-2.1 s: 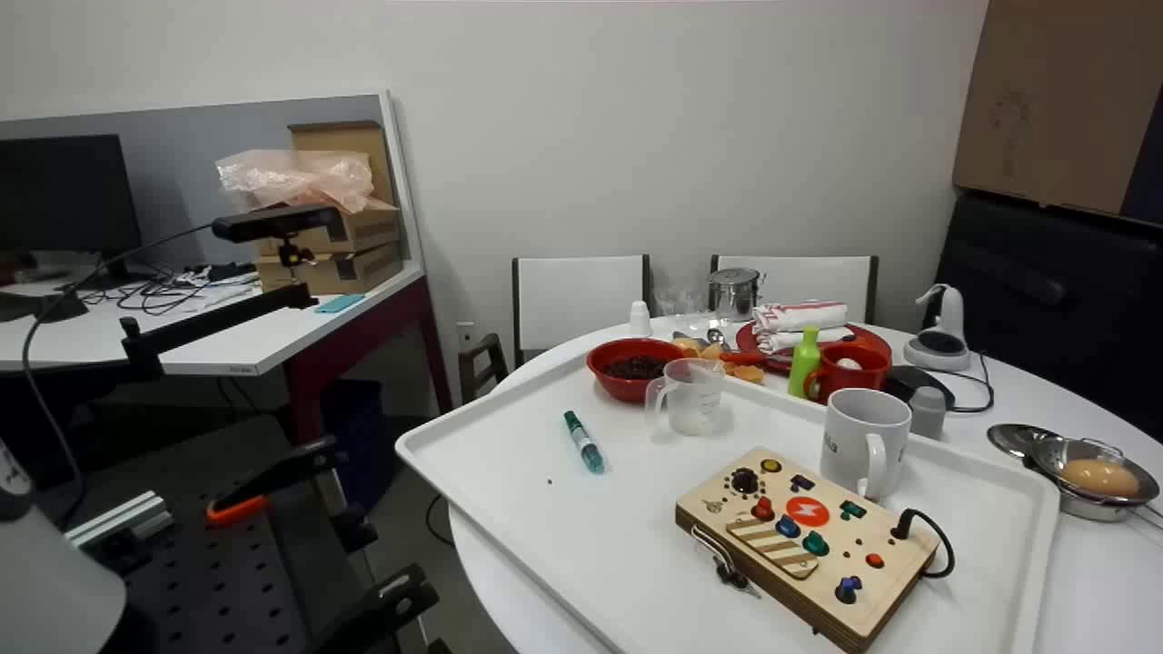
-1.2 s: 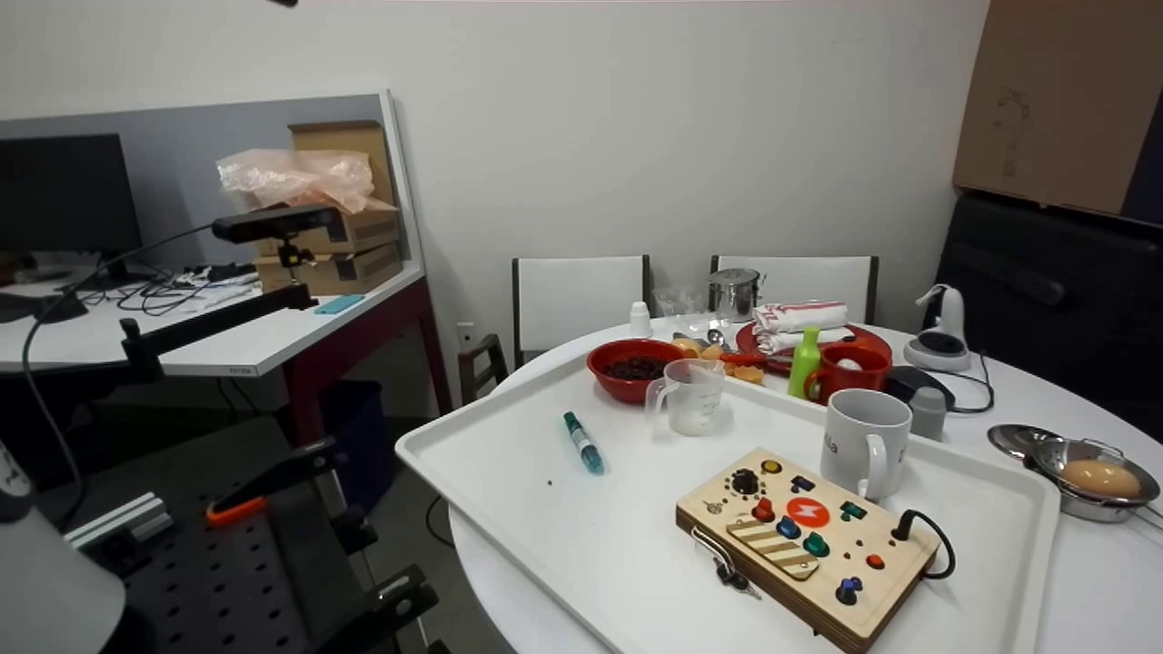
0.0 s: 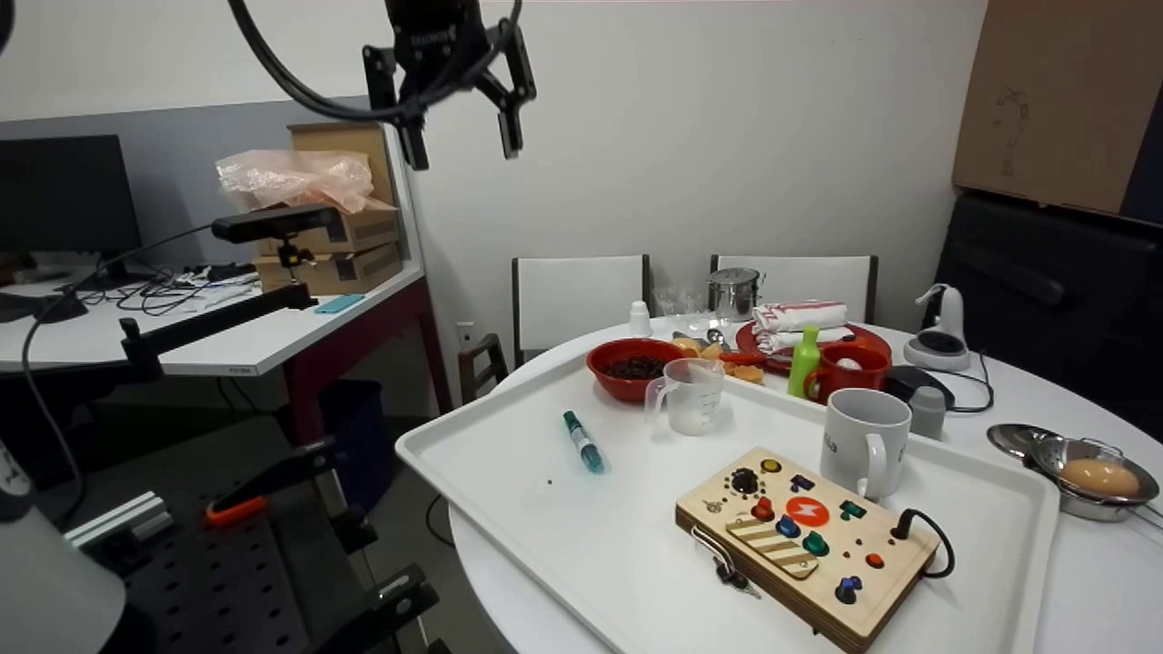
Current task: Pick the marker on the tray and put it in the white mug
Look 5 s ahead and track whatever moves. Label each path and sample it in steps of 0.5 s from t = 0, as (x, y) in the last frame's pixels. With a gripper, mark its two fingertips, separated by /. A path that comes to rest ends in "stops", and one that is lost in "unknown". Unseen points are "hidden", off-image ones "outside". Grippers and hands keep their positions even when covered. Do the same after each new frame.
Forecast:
gripper: (510, 160)/(427, 171) (517, 203)/(437, 207) (521, 212)/(446, 223) (493, 271)/(428, 283) (534, 316)/(474, 328) (563, 354)/(503, 363) (567, 356)/(507, 366) (567, 382)/(509, 393) (589, 398)/(534, 408) (597, 411)/(541, 421) (590, 420)/(558, 426)

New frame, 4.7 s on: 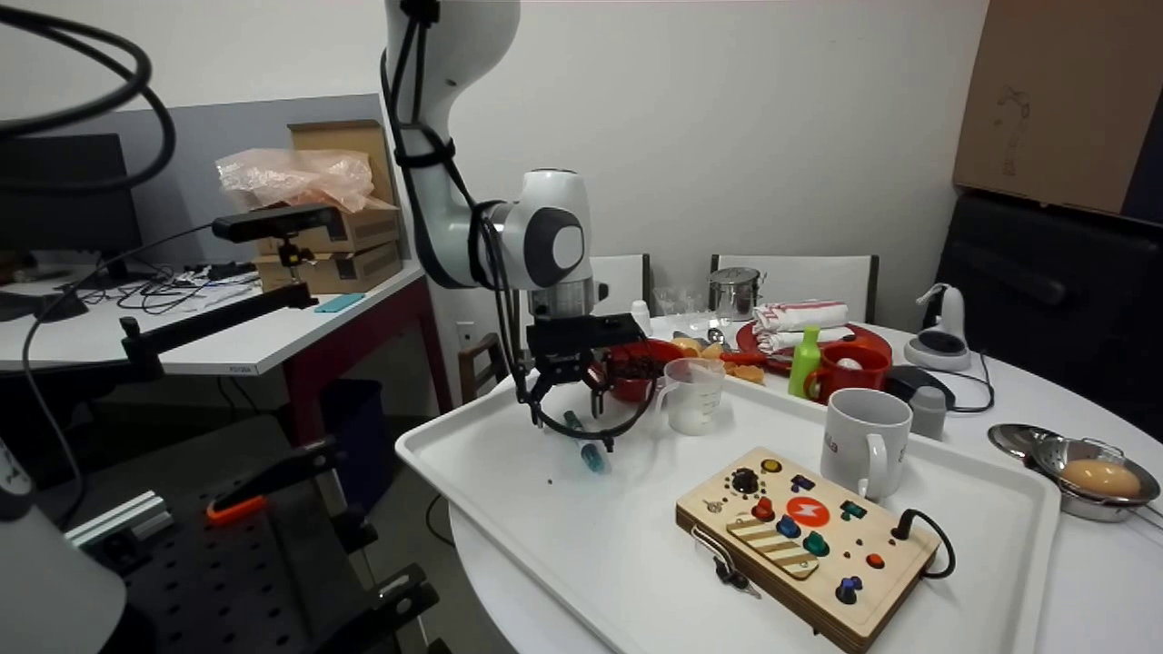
teal marker: (583, 441) (585, 441) (579, 420) (578, 392) (600, 351) (630, 340) (661, 329) (698, 319) (760, 313) (816, 314) (868, 318)
gripper: (595, 415)/(543, 424) (588, 420)/(567, 424) (584, 419)/(573, 422) (571, 370)/(561, 372) (594, 324)/(583, 326) (647, 301)/(636, 303) (690, 288)/(678, 290) (693, 292)/(681, 294) (766, 281)/(753, 281) (880, 234)/(865, 234) (918, 267)/(903, 266)

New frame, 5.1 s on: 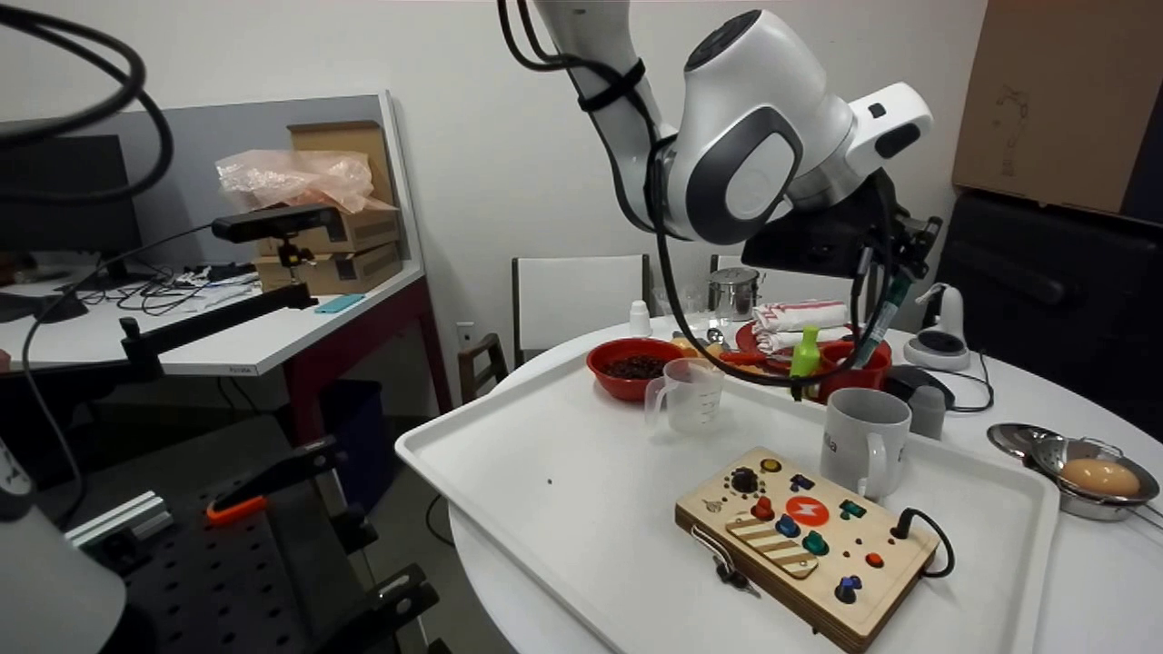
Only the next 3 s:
teal marker: (881, 320) (883, 342) (885, 365) (886, 391) (885, 420) stops
gripper: (918, 276)/(904, 274) (927, 285)/(913, 283) (931, 315)/(918, 312) (937, 349)/(903, 338) (942, 332)/(881, 315) (883, 194)/(816, 201) (812, 172)/(745, 184)

